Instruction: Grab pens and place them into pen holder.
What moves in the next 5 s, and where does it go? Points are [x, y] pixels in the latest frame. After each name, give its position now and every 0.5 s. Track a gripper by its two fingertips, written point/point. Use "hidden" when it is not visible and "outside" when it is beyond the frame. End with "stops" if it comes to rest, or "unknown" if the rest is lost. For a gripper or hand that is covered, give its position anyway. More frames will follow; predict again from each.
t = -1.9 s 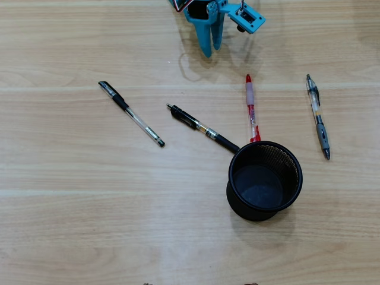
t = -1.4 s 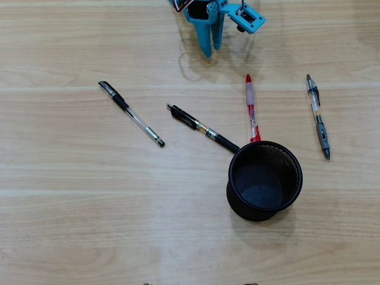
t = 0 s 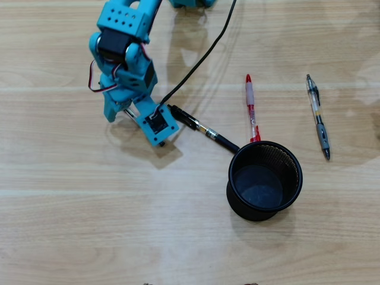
clear pen with black cap: [131, 114] hidden hidden [271, 141] [263, 160] [256, 179] [252, 187] stops
black retractable pen: [205, 130] [205, 130] [205, 130] [205, 130] [205, 130] [205, 130] [205, 130] [202, 126] [184, 108] [178, 92] [173, 77]
red pen: [252, 116] [252, 116] [252, 116] [252, 116] [252, 116] [252, 116] [252, 116] [254, 115] [262, 114] stops
gripper: [145, 104]/[124, 119] [147, 108]/[145, 110] [156, 122]/[153, 124] [275, 149]/[270, 150] [288, 155]/[275, 158] [238, 139]/[227, 141] [198, 109]/[193, 119] [200, 116]/[195, 126] [182, 110]/[182, 111] [185, 101]/[184, 101] [190, 90]/[184, 96]

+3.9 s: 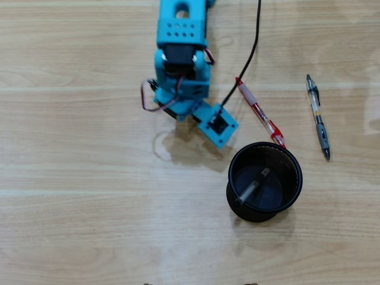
black retractable pen: [185, 110] [179, 95] [174, 79] [173, 74] [174, 74] [174, 76] [176, 78] [177, 81] [232, 114] [278, 158] [265, 190]
gripper: [188, 114]/[188, 114] [178, 100]/[178, 100] [194, 93]/[191, 95] [181, 71]/[170, 83] [182, 73]/[179, 76] [182, 76]/[179, 78] [182, 78]/[180, 81] [184, 79]/[181, 82] [225, 121]/[220, 122] [297, 165]/[291, 167] [282, 166]/[266, 169]

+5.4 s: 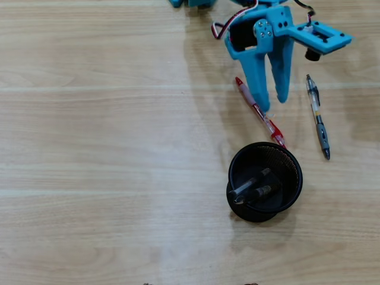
red pen: [262, 114] [264, 113] [267, 112] [273, 114] [285, 119] [280, 137] [270, 156] [258, 167] [256, 165] stops
clear pen with gray grip: [318, 117] [318, 117] [318, 117] [318, 117] [318, 117] [318, 117] [318, 117] [318, 117] [318, 117] [323, 118] [341, 118]
gripper: [283, 110]/[274, 114] [262, 85]/[250, 94] [260, 93]/[250, 101] [262, 93]/[259, 95] [316, 119]/[311, 121] [286, 148]/[280, 150] [282, 158]/[272, 161] [350, 113]/[345, 117] [327, 93]/[315, 98] [332, 107]/[321, 112] [326, 104]/[323, 105]

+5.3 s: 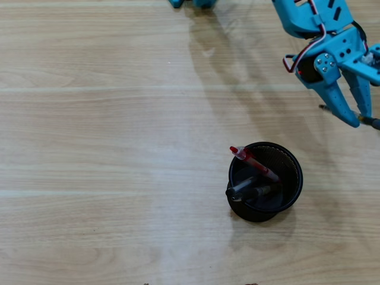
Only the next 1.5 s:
clear pen with gray grip: [358, 118] [284, 159] [275, 176] [265, 194]
gripper: [367, 123]/[364, 126] [286, 163]/[281, 165] [294, 168]/[282, 171] [221, 60]/[219, 64]

